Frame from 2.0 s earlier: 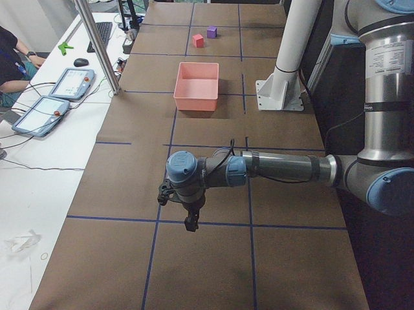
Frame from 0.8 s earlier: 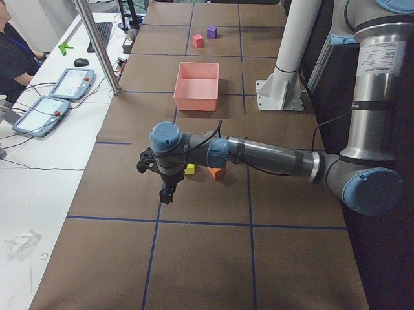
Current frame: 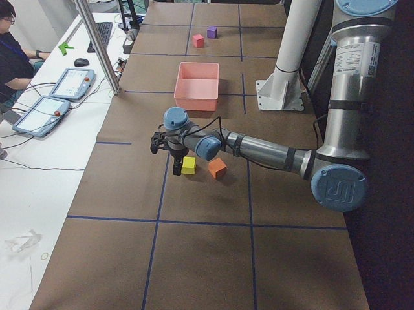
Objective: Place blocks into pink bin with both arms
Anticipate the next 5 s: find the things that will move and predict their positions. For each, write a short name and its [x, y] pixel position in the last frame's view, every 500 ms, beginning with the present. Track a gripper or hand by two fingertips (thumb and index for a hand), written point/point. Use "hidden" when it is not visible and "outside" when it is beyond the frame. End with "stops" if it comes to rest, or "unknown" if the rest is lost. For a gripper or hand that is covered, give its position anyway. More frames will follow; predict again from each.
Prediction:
yellow block: [188, 165] [188, 165] [188, 165] [189, 156] [189, 129] [190, 102] [191, 86] [191, 91] [192, 96] stops
hand on the right: [45, 57]/[50, 56] [43, 61]/[47, 60] [40, 61]/[45, 62] [38, 61]/[43, 62] [38, 60]/[43, 62] [38, 60]/[43, 62] [38, 60]/[43, 62] [38, 60]/[42, 62] [37, 60]/[42, 62] [36, 62]/[41, 64] [36, 64]/[40, 66]
robot's left gripper: [179, 174]/[183, 156] [188, 169]/[191, 153] [189, 170]/[192, 155] [189, 170]/[191, 158] [184, 149]/[186, 141] [183, 106]/[184, 99] [195, 85]/[195, 78] [198, 93]/[198, 82] [192, 105]/[197, 93] [190, 108]/[195, 96] [190, 108]/[195, 96]
robot's right gripper: outside outside [204, 0]/outside [204, 0]/outside [204, 0]/outside [204, 0]/outside [204, 0]/outside [204, 0]/outside [201, 9]/[196, 4] [200, 26]/[194, 21] [202, 35]/[197, 29]

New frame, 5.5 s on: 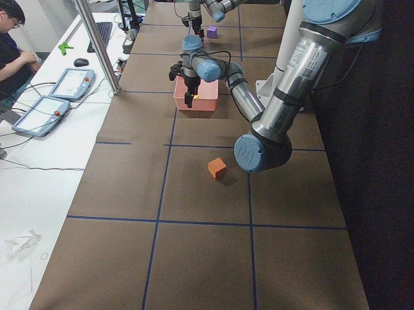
red block: [198, 41] [193, 42] [189, 42] [189, 48] [191, 59] [192, 76] stops
hand on the left: [29, 52]/[34, 56] [29, 53]/[34, 56] [28, 53]/[33, 56] [27, 66]/[32, 69] [23, 83]/[26, 86] [10, 94]/[14, 99] [11, 94]/[15, 99] [11, 94]/[16, 99] [11, 93]/[16, 99] [11, 92]/[16, 99] [21, 82]/[25, 87]
robot's left gripper: [190, 108]/[195, 96] [189, 107]/[195, 95] [182, 112]/[189, 99] [171, 129]/[181, 116] [171, 136]/[182, 123] [177, 142]/[188, 129] [188, 152]/[200, 139] [197, 165]/[211, 154] [202, 172]/[216, 160] [207, 171]/[220, 159] [212, 172]/[225, 160]
robot's right gripper: [202, 40]/[198, 35] [199, 43]/[196, 39] [190, 45]/[188, 41] [188, 47]/[188, 43] [192, 59]/[195, 53] [195, 56]/[197, 48] [194, 40]/[194, 32] [195, 26]/[192, 19] [197, 19]/[193, 12] stops

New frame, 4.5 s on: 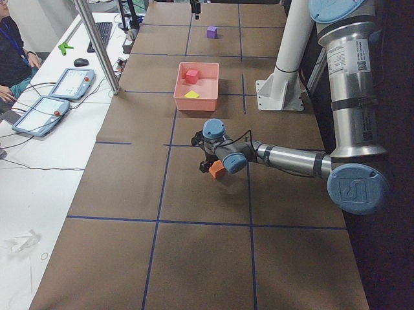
orange block: [217, 168] [216, 165] [214, 162] [212, 159] [202, 115] [196, 86] [198, 86] stops
hand on the left: [11, 92]/[16, 99] [21, 82]/[25, 87] [30, 73]/[35, 74] [40, 63]/[44, 62] outside outside outside outside outside outside outside
hand on the right: [34, 64]/[39, 67] [38, 62]/[43, 63] [41, 60]/[47, 59] [45, 57]/[50, 55] stops
robot's left gripper: [207, 171]/[220, 159] [212, 172]/[225, 160] [214, 174]/[226, 163] [209, 163]/[217, 155] [191, 117]/[197, 110] [197, 83]/[201, 76] [200, 76]/[203, 66] [202, 79]/[205, 68] stops
robot's right gripper: [197, 18]/[194, 12] [198, 19]/[195, 12] [198, 19]/[195, 12] [198, 18]/[194, 12] [197, 12]/[192, 6] [202, 5]/[196, 0] [207, 6]/[202, 1] [207, 9]/[202, 5] [208, 22]/[201, 17] [214, 26]/[206, 22] [218, 30]/[209, 26]

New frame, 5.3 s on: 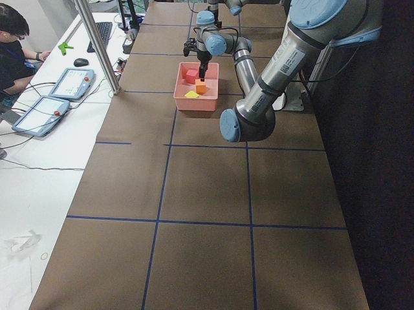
purple block: hidden hidden hidden hidden [198, 41] [199, 49] [200, 61] [201, 73] [202, 77] stops
hand on the right: [45, 58]/[50, 55] [51, 48]/[57, 42] [56, 43]/[61, 37] [60, 40]/[64, 35] [64, 37]/[67, 33] [65, 36]/[68, 33] [65, 36]/[68, 33] [64, 37]/[67, 33] outside outside outside
robot's left gripper: [203, 81]/[206, 70] [202, 81]/[205, 70] [193, 93]/[199, 82] [175, 110]/[186, 100] [155, 142]/[168, 129] [150, 162]/[163, 146] [152, 167]/[165, 150] [155, 184]/[167, 165] [172, 212]/[181, 190] [180, 219]/[188, 196] [182, 221]/[189, 198]
robot's right gripper: [218, 32]/[211, 29] [214, 34]/[208, 31] [206, 35]/[202, 32] [200, 35]/[198, 32] [199, 39]/[199, 35] [203, 56]/[205, 51] [204, 61]/[206, 53] [197, 52]/[199, 44] [193, 29]/[193, 22] [197, 9]/[194, 3] outside

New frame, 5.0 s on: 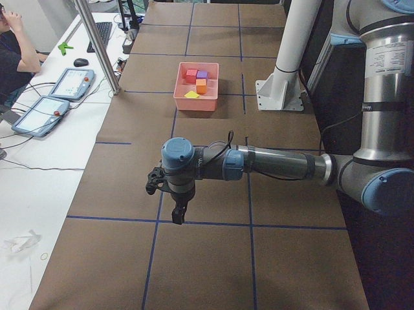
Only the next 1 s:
robot's left gripper: [182, 221]/[189, 198] [185, 223]/[192, 201] [189, 226]/[196, 203]

